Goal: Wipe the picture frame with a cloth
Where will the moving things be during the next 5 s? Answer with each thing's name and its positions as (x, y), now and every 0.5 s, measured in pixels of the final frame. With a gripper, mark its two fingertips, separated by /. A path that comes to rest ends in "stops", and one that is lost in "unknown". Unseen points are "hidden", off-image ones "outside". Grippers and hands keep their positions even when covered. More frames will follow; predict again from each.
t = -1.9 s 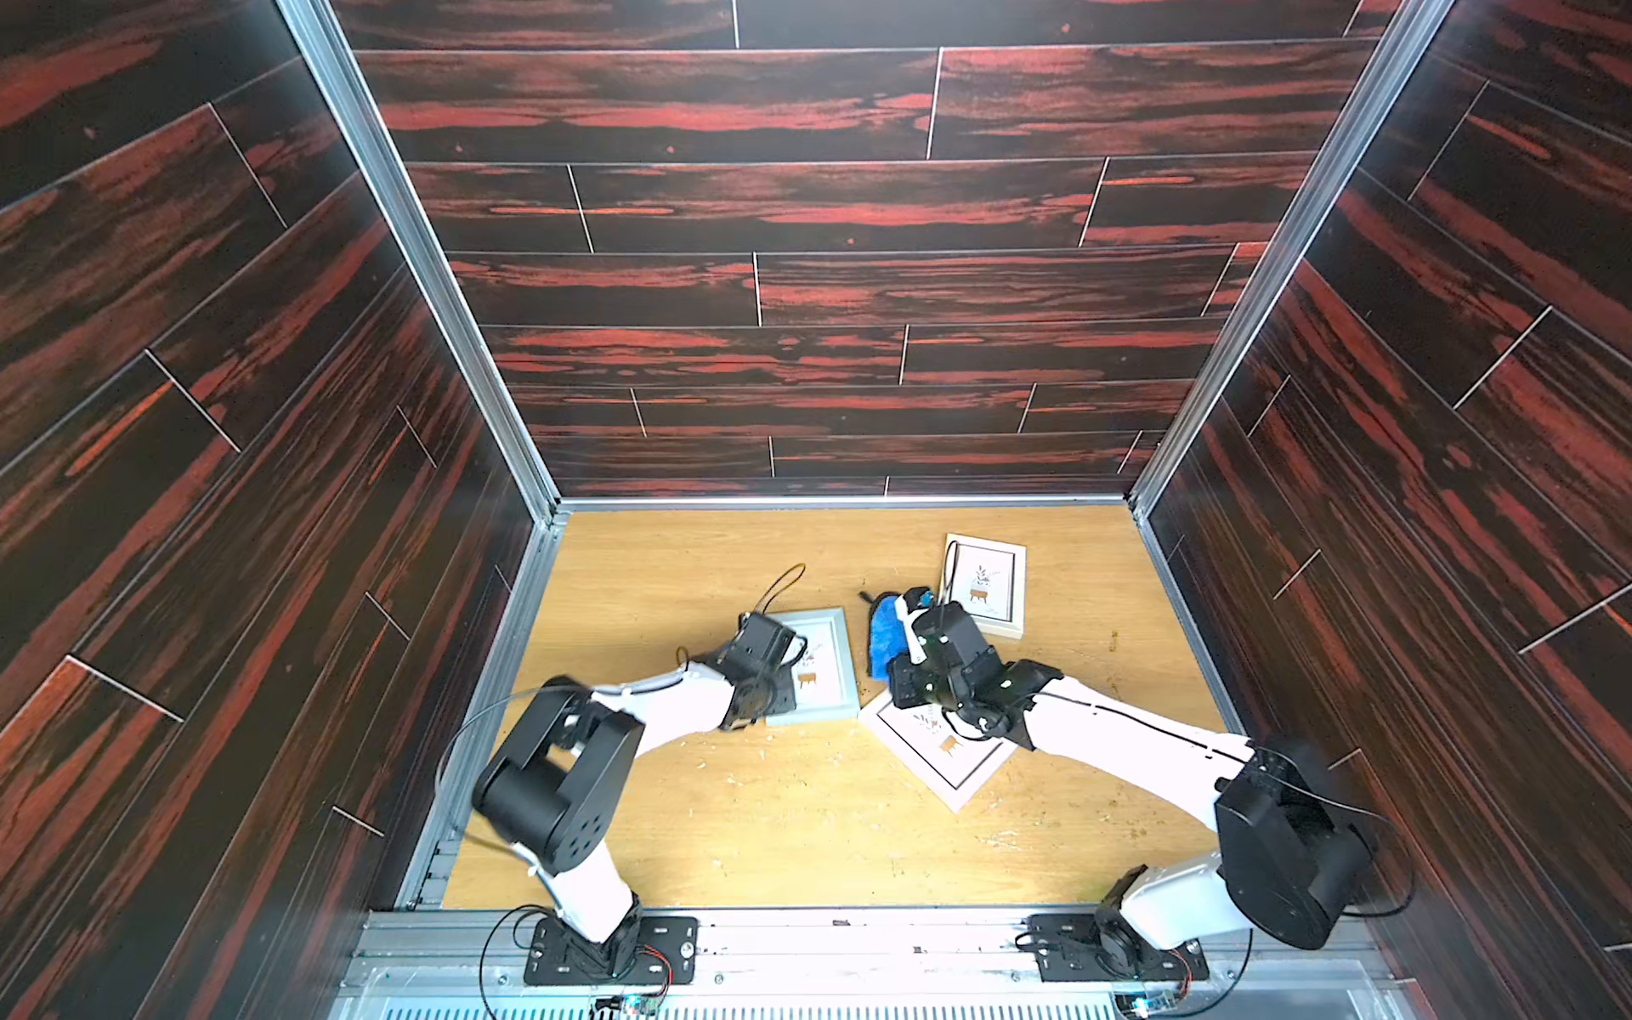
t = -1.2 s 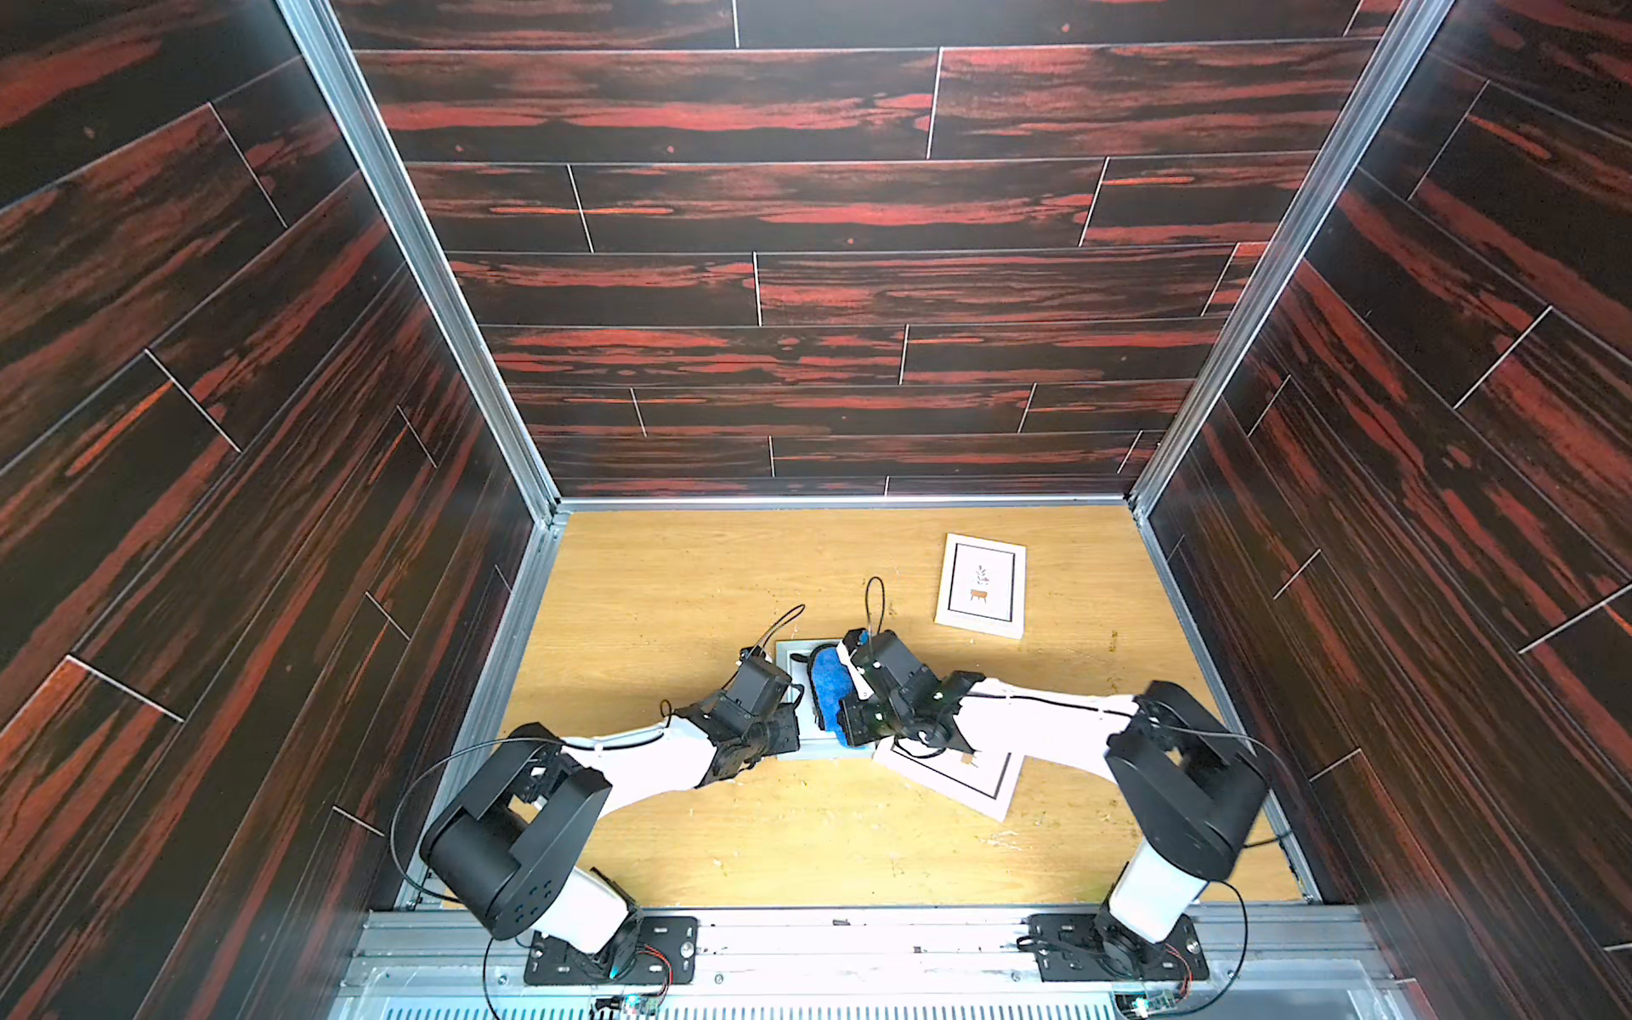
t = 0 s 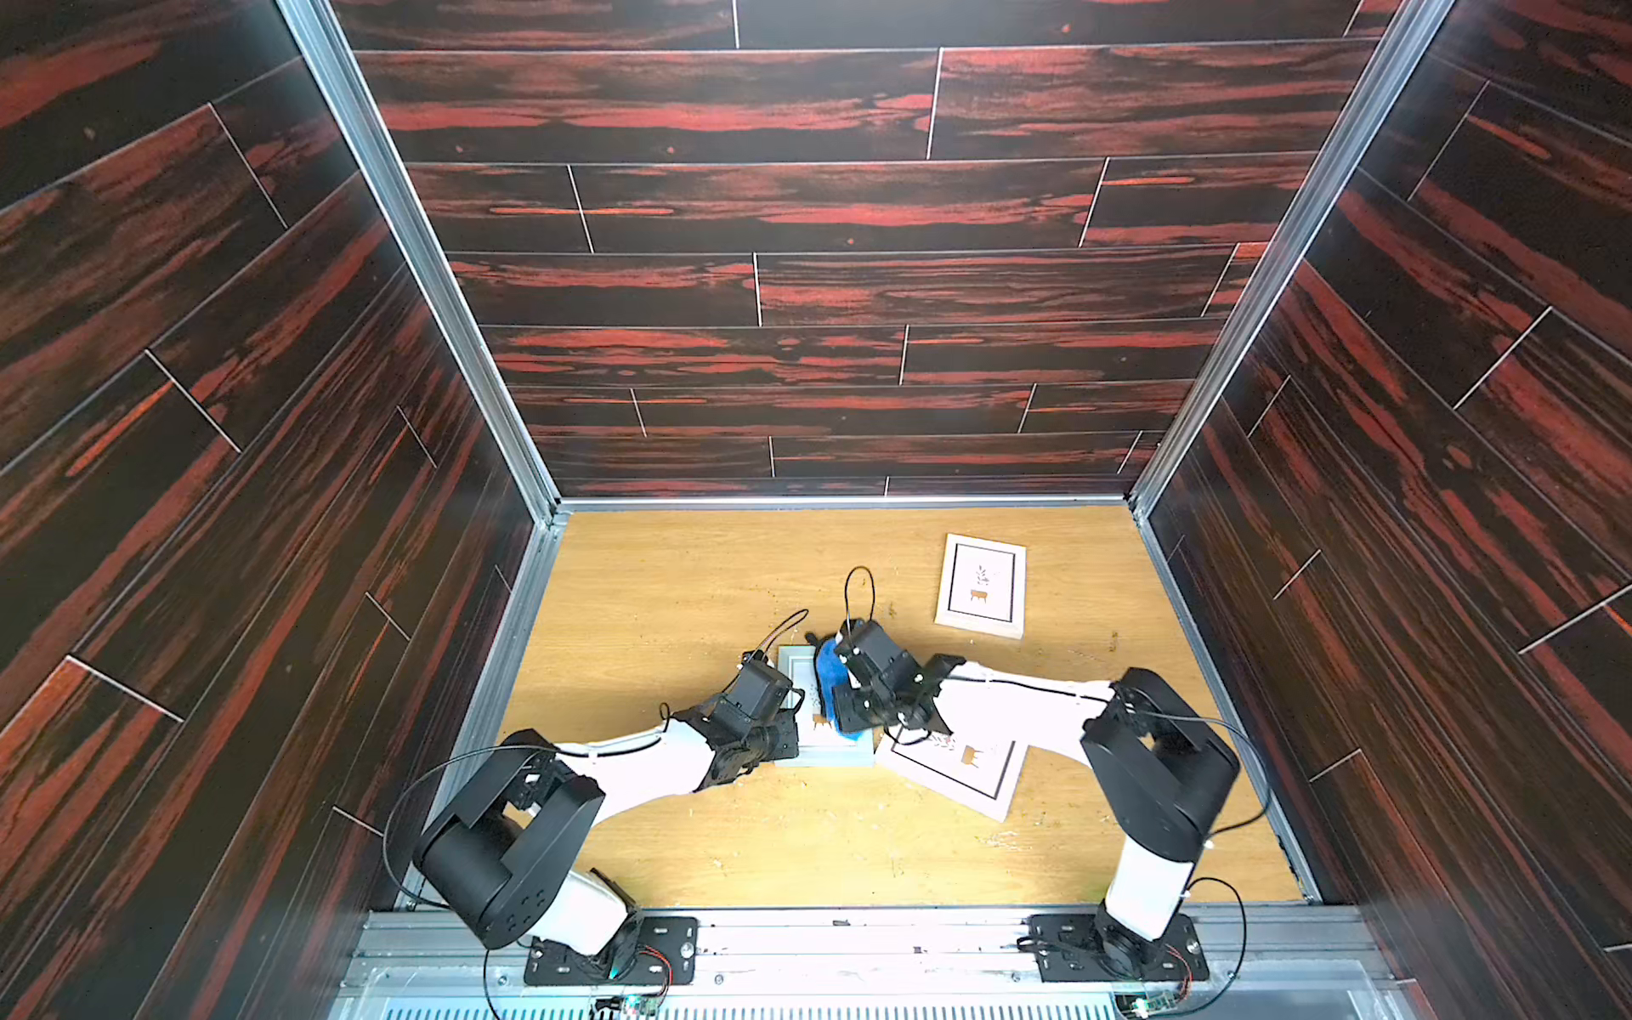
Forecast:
light blue picture frame: (826, 704) (826, 704) (826, 704) (826, 704) (819, 702) (812, 700) (808, 696) (808, 690) (808, 683) stops
blue cloth: (839, 686) (836, 671) (841, 650) (834, 645) (832, 649) (830, 653) (819, 681) (821, 669) (824, 658) (811, 678) (811, 681)
robot's right gripper: (841, 706)/(847, 705) (833, 686)/(839, 685) (834, 664)/(839, 664) (830, 661)/(835, 660) (828, 661)/(833, 661) (788, 655)/(794, 654) (824, 711)/(829, 710) (826, 701)/(832, 700) (821, 677)/(827, 676) (805, 705)/(810, 704) (800, 706)/(805, 706)

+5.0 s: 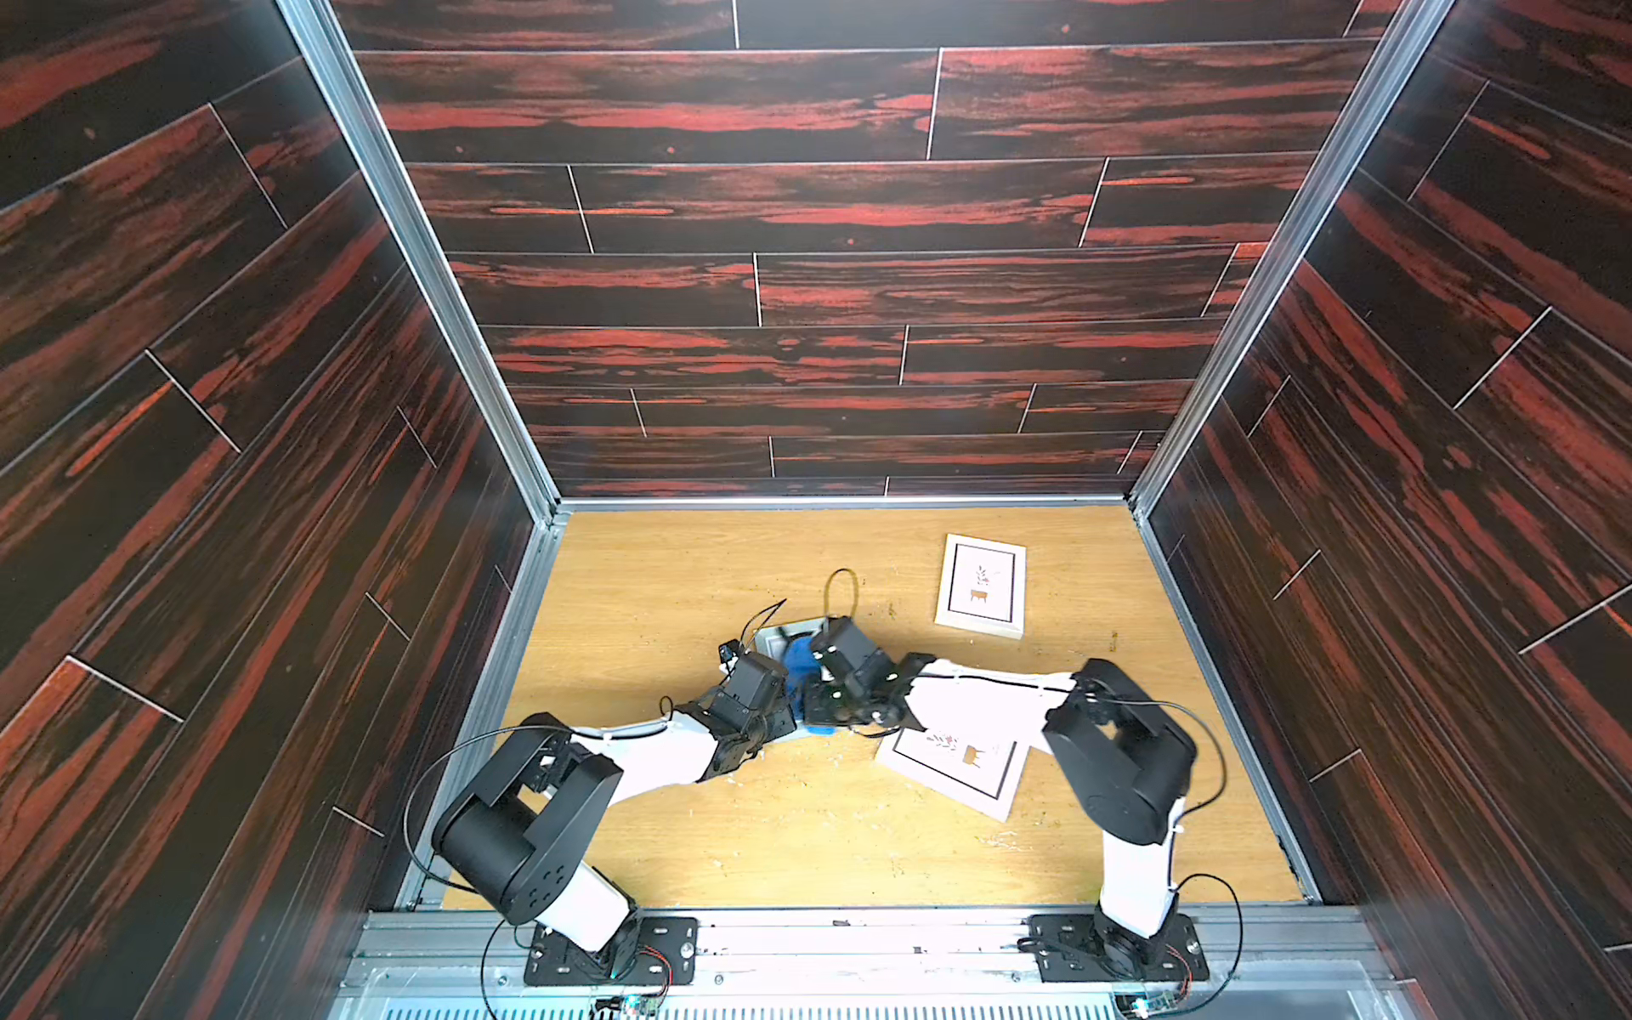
blue cloth: (811, 681) (807, 679) (811, 668) (819, 657) (820, 642) (813, 623) (803, 620) (794, 636) (814, 640) (825, 635) (832, 630)
robot's right gripper: (800, 706)/(805, 706) (820, 698)/(825, 699) (810, 662)/(815, 662) (816, 642)/(821, 642) (802, 661)/(807, 660) (816, 636)/(821, 637) (815, 633)/(820, 633) (812, 642)/(817, 643) (800, 649)/(806, 649) (811, 658)/(816, 658) (830, 687)/(835, 687)

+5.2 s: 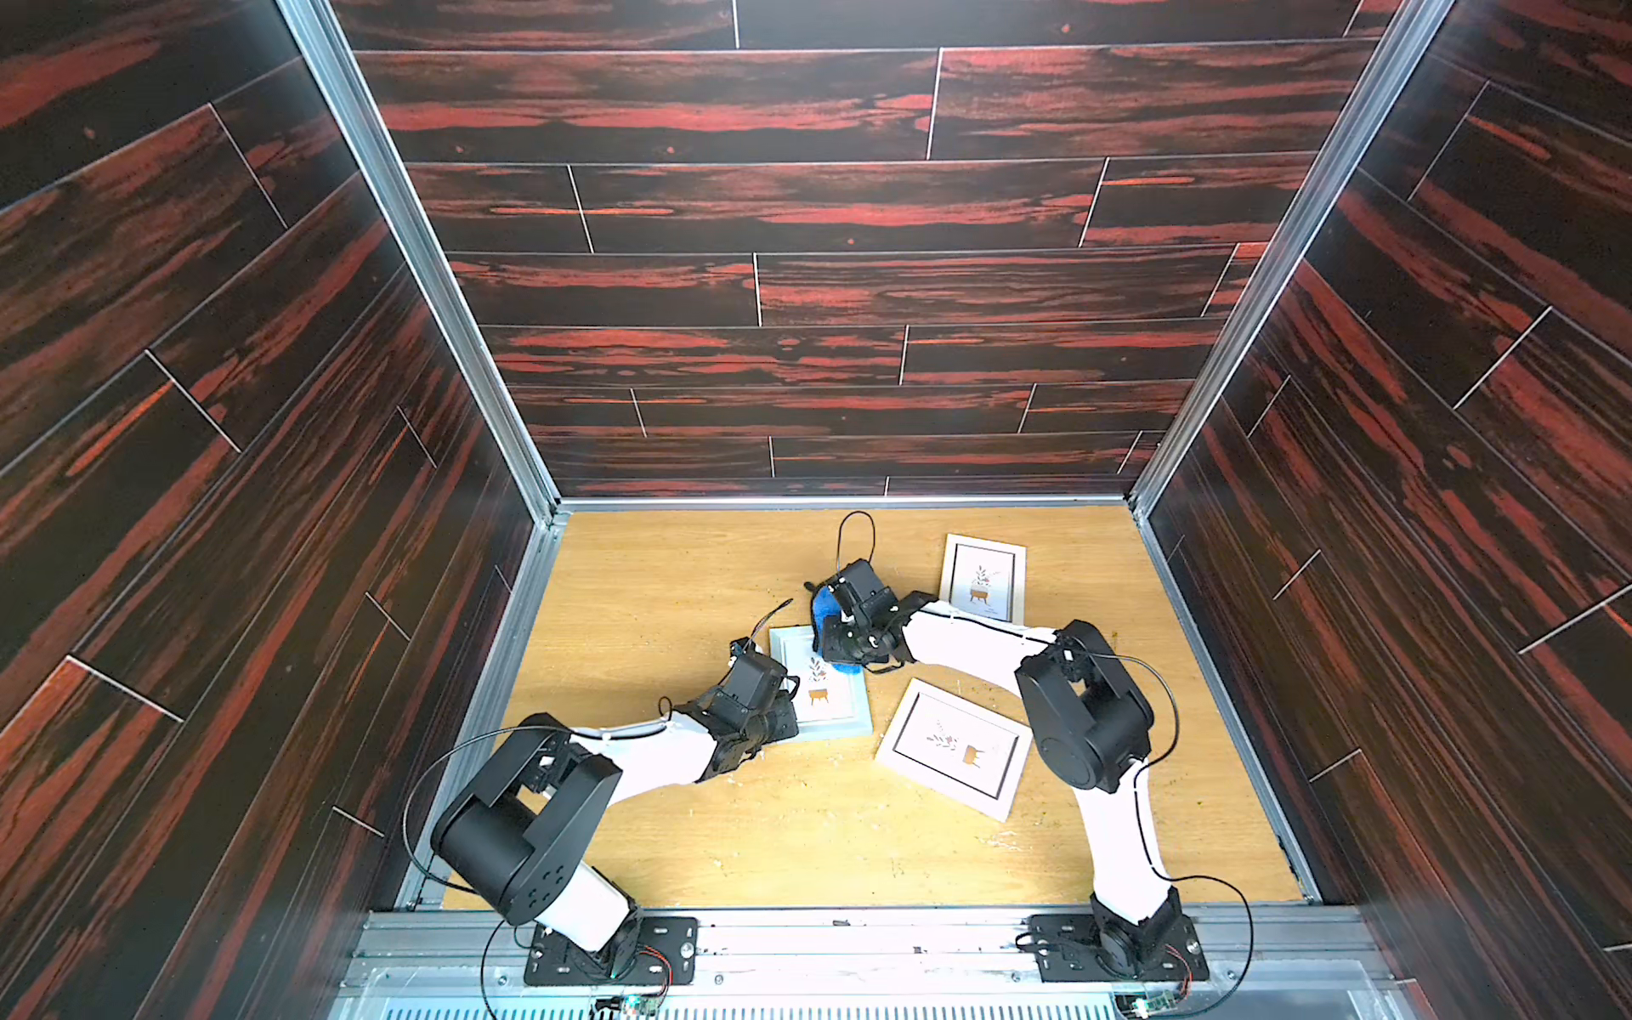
blue cloth: (834, 627) (822, 629) (810, 631) (800, 629) (806, 620) (817, 624) (829, 627) (820, 654) (812, 676) (807, 678) (818, 670)
robot's right gripper: (830, 647)/(835, 647) (830, 667)/(836, 667) (832, 695)/(837, 695) (784, 650)/(789, 650) (781, 638)/(786, 638) (819, 657)/(824, 656) (830, 646)/(835, 645) (834, 681)/(840, 680) (811, 695)/(817, 695) (819, 701)/(824, 700) (824, 703)/(830, 703)

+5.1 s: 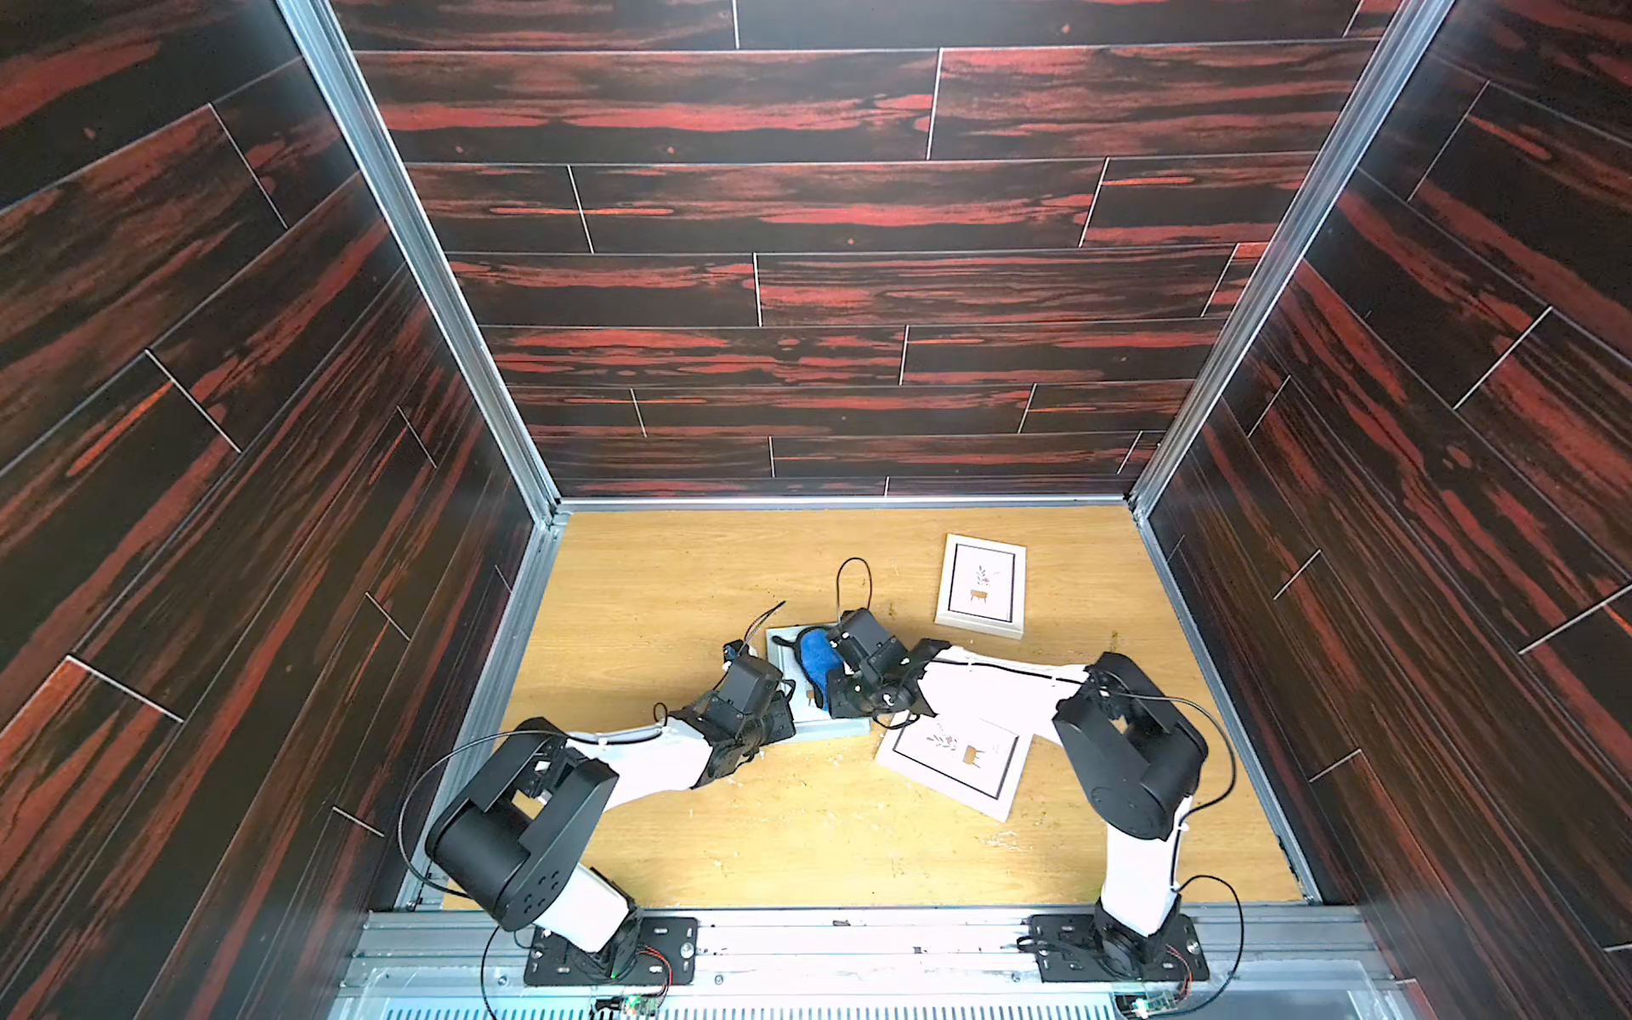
blue cloth: (821, 668) (813, 676) (806, 683) (830, 661) (819, 648) (793, 660) (782, 663) (728, 689) (753, 678) (780, 668) (768, 668)
robot's left gripper: (772, 715)/(785, 710) (770, 715)/(783, 711) (767, 718)/(780, 714) (755, 704)/(784, 695) (758, 677)/(800, 673) (799, 668)/(820, 666) (780, 658)/(786, 657) (701, 664)/(709, 661) (760, 638)/(767, 636) (797, 652)/(803, 650) (805, 642)/(811, 640)
robot's right gripper: (835, 699)/(840, 698) (830, 708)/(835, 707) (822, 713)/(828, 712) (843, 690)/(848, 688) (826, 682)/(830, 680) (799, 699)/(803, 695) (801, 694)/(820, 679) (828, 673)/(856, 666) (838, 699)/(861, 694) (838, 692)/(852, 689) (831, 694)/(845, 692)

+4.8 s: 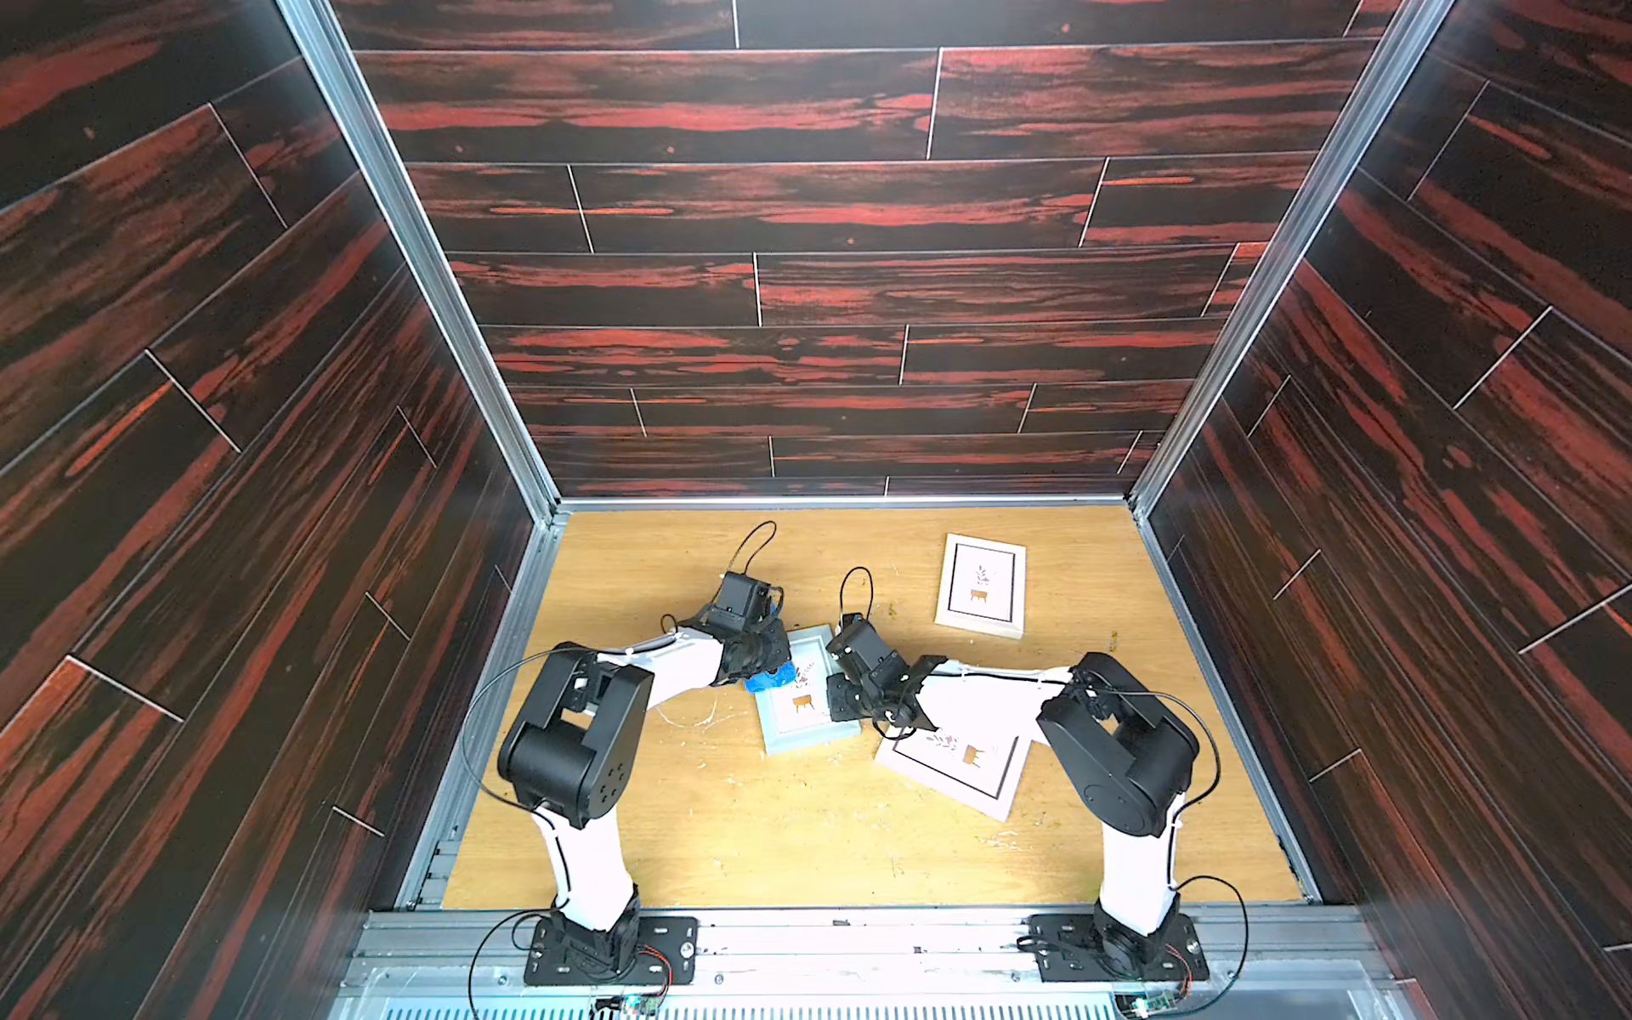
blue cloth: (768, 671) (770, 664) (776, 659) (786, 658) (771, 661) (764, 692) (752, 711) (757, 707) (756, 700) (796, 727) (806, 719)
robot's left gripper: (776, 652)/(782, 649) (776, 645)/(782, 643) (797, 640)/(803, 637) (815, 634)/(821, 632) (786, 682)/(793, 681) (776, 684)/(782, 682) (758, 671)/(765, 669) (776, 674)/(783, 673) (773, 690)/(780, 688) (812, 714)/(819, 712) (800, 704)/(807, 700)

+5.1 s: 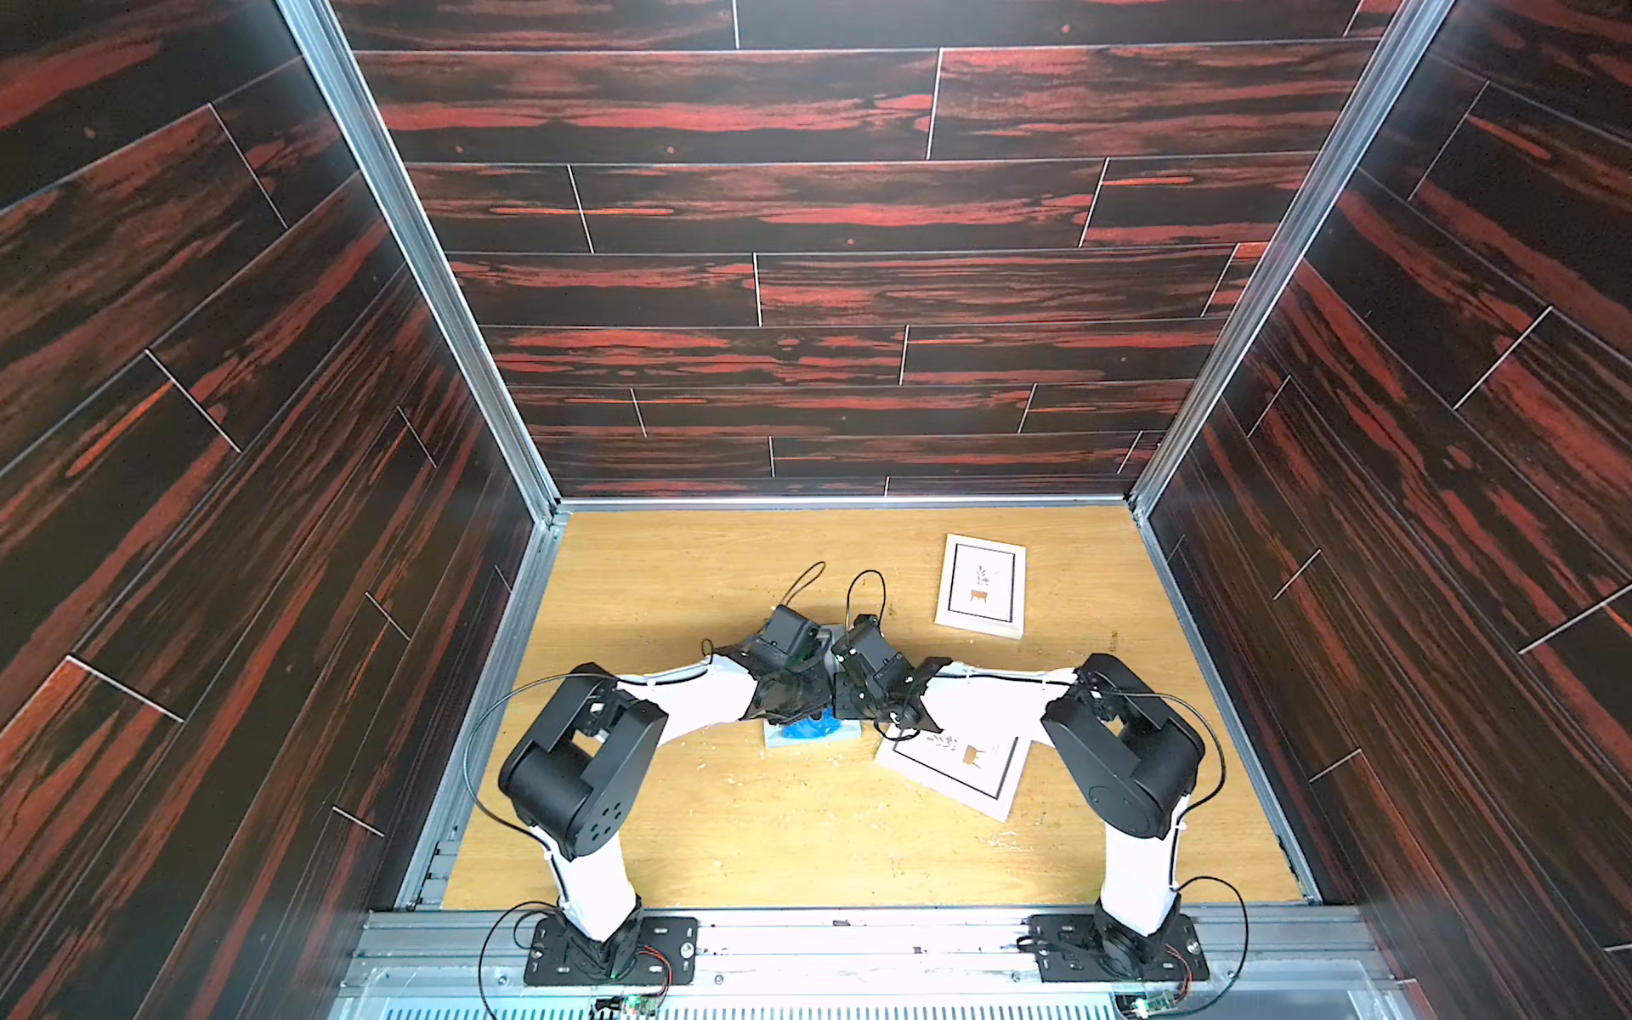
blue cloth: (808, 717) (801, 714) (780, 717) (796, 665) (787, 651) (817, 651) (818, 648) (821, 655) (785, 645) (773, 656) (762, 666)
robot's left gripper: (821, 701)/(827, 698) (814, 698)/(820, 695) (791, 699)/(797, 696) (796, 643)/(801, 640) (786, 631)/(791, 628) (806, 627)/(812, 624) (826, 632)/(832, 629) (835, 629)/(841, 626) (830, 626)/(836, 623) (780, 659)/(786, 657) (777, 654)/(784, 653)

